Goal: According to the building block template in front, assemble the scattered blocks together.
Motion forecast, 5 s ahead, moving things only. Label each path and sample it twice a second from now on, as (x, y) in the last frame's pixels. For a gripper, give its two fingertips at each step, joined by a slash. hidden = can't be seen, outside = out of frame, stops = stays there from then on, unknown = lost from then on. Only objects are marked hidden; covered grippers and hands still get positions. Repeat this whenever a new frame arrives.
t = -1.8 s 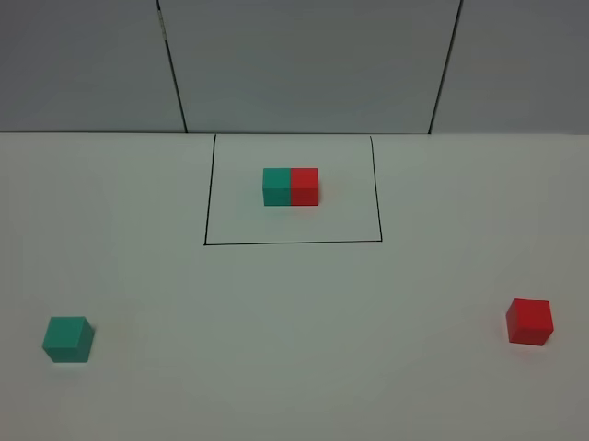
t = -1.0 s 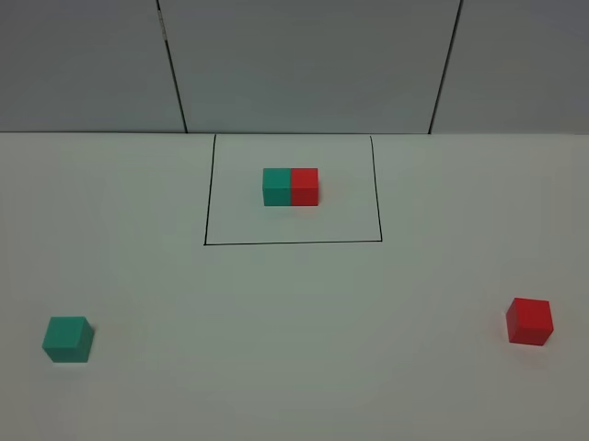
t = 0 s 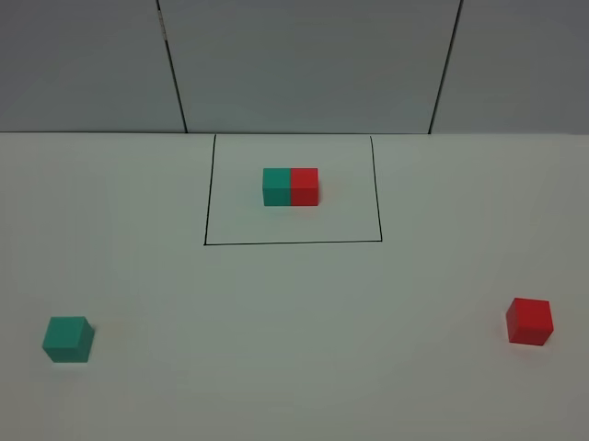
left gripper: outside outside outside outside (63, 347)/(77, 285) (56, 347)/(68, 284) (44, 353)/(58, 289) (38, 356)/(54, 293) (40, 354)/(54, 292) (47, 355)/(60, 294) (52, 358)/(65, 297)

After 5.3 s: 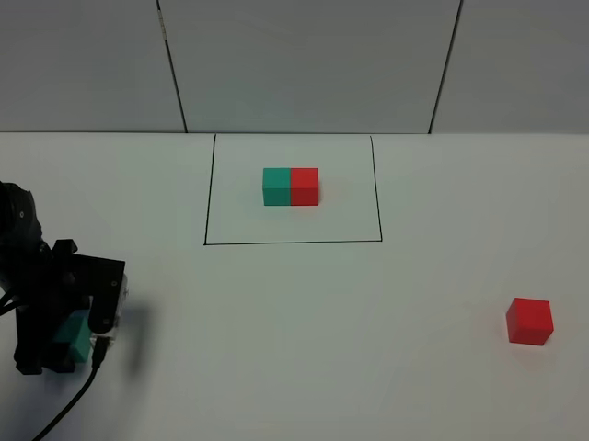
green cube: (68, 339) (68, 339) (69, 334) (70, 327) (88, 323) (144, 304) (207, 283) (255, 285) (303, 287) (304, 293) (305, 295)
left gripper: (56, 358)/(69, 299) (52, 358)/(66, 299) (54, 352)/(66, 303) (57, 343)/(67, 309) (77, 338)/(86, 307) (133, 318)/(142, 289) (198, 296)/(205, 267) (246, 298)/(251, 270) (294, 300)/(298, 272) (294, 306)/(298, 278) (294, 308)/(298, 279)

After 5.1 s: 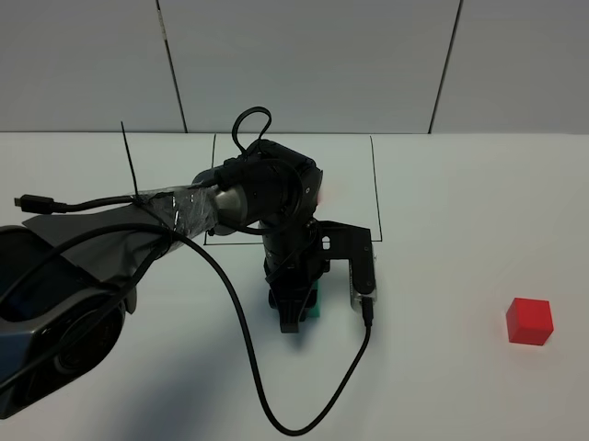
left gripper: (294, 309)/(298, 278) (290, 317)/(299, 273) (288, 317)/(298, 263) (297, 288)/(287, 241) (270, 249)/(253, 205) (246, 223)/(228, 181) (233, 215)/(213, 174) (198, 243)/(174, 197) (140, 315)/(111, 259) (81, 379)/(45, 313) outside

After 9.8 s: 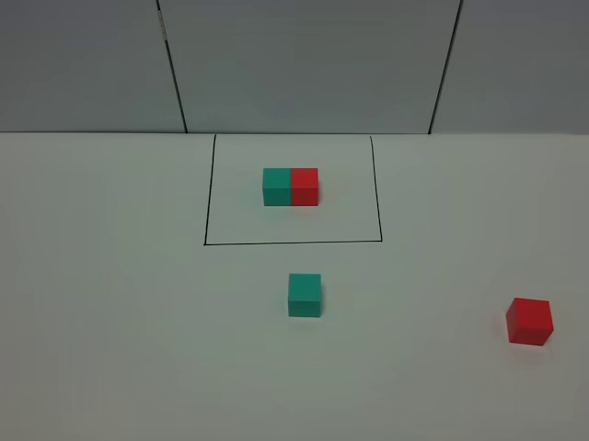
right gripper: outside outside outside outside outside (587, 332)/(587, 317) (584, 342)/(579, 318) (562, 345)/(550, 293) (550, 342)/(537, 285) (557, 345)/(544, 288) (543, 345)/(534, 288)

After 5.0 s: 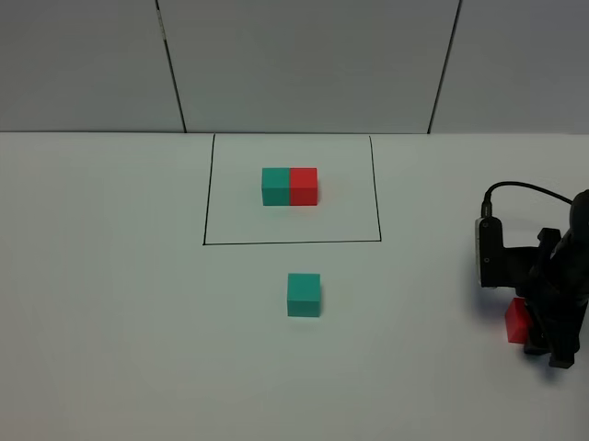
red cube: (529, 322) (514, 316) (474, 303) (413, 284) (370, 294) (351, 295) (341, 294) (331, 293) stops
right gripper: (543, 345)/(534, 288) (526, 337)/(519, 296) (488, 320)/(482, 287) (426, 301)/(421, 270) (382, 309)/(379, 279) (362, 310)/(362, 280) (352, 310)/(352, 279) (342, 310)/(343, 279) (341, 315)/(341, 270) (349, 315)/(347, 263) (361, 289)/(357, 238)

